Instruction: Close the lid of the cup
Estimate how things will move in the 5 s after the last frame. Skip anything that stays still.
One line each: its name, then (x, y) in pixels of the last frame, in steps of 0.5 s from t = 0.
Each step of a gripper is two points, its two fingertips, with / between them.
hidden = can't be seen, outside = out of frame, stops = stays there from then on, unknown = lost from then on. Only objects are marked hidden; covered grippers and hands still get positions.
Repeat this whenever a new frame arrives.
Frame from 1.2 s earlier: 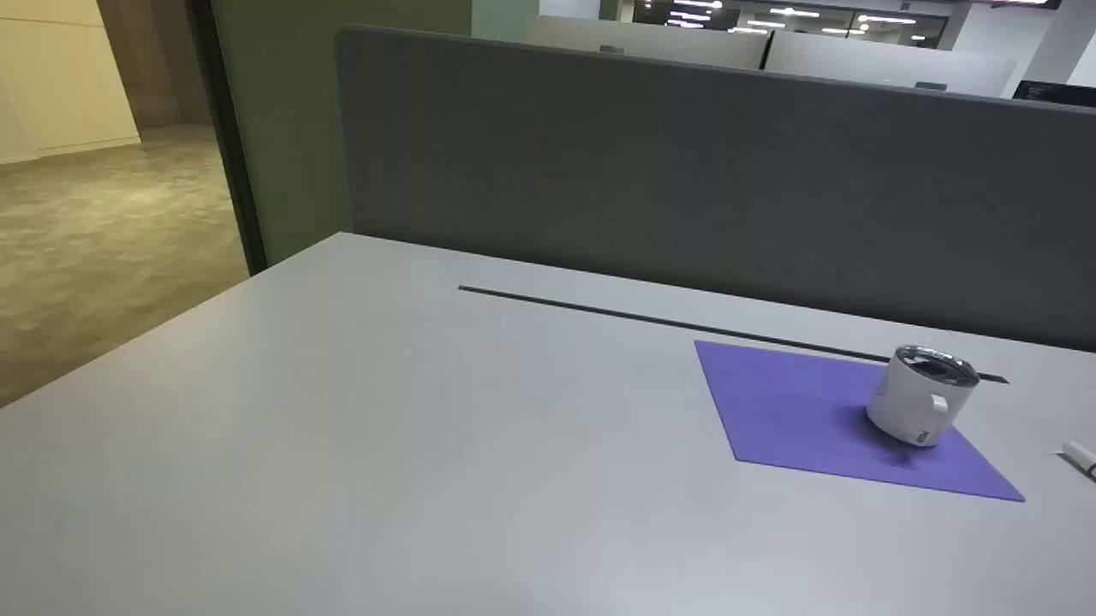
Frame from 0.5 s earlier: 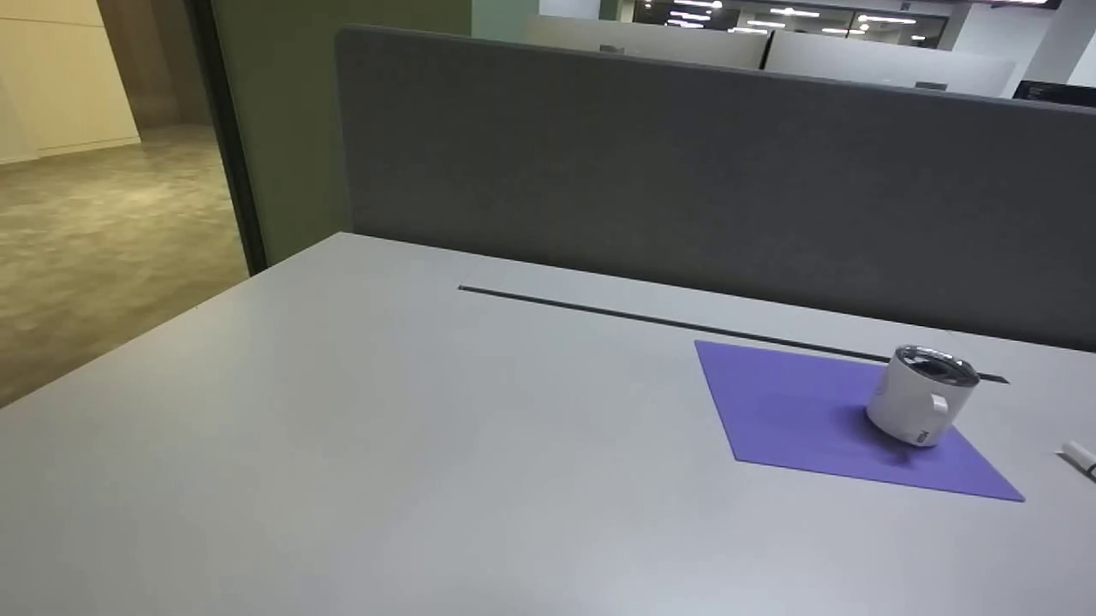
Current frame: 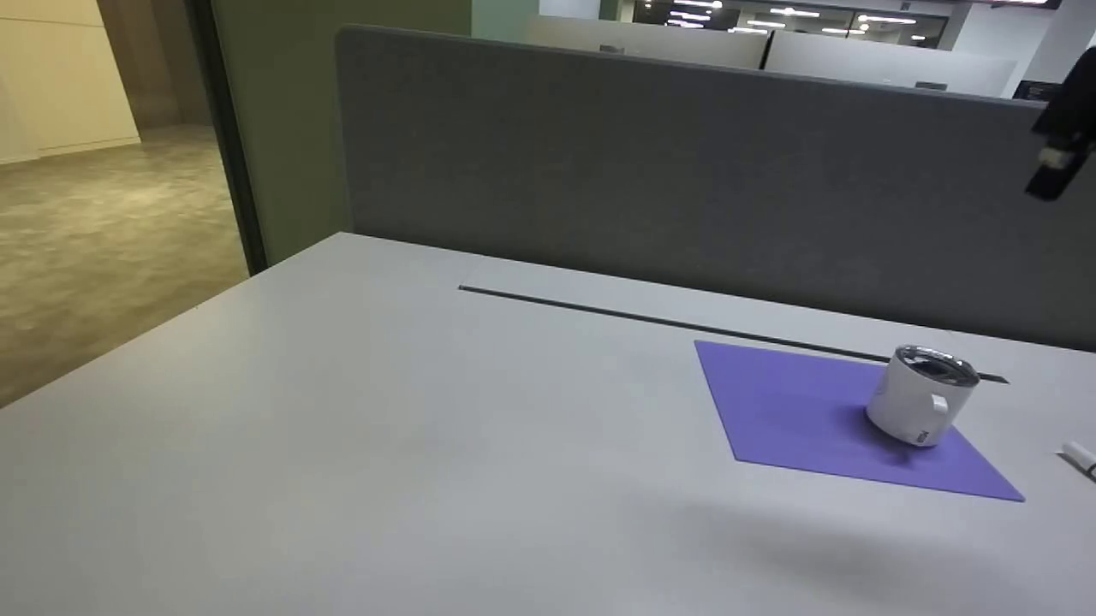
black robot gripper: (1038, 195)/(1094, 205) (954, 293)/(988, 295) (951, 310)/(975, 312) (953, 322)/(969, 325) (950, 335)/(962, 338) (943, 349)/(954, 353) (935, 364)/(946, 367) (931, 367)/(942, 370) (935, 340)/(957, 346) (948, 276)/(998, 286) (956, 238)/(1022, 250)

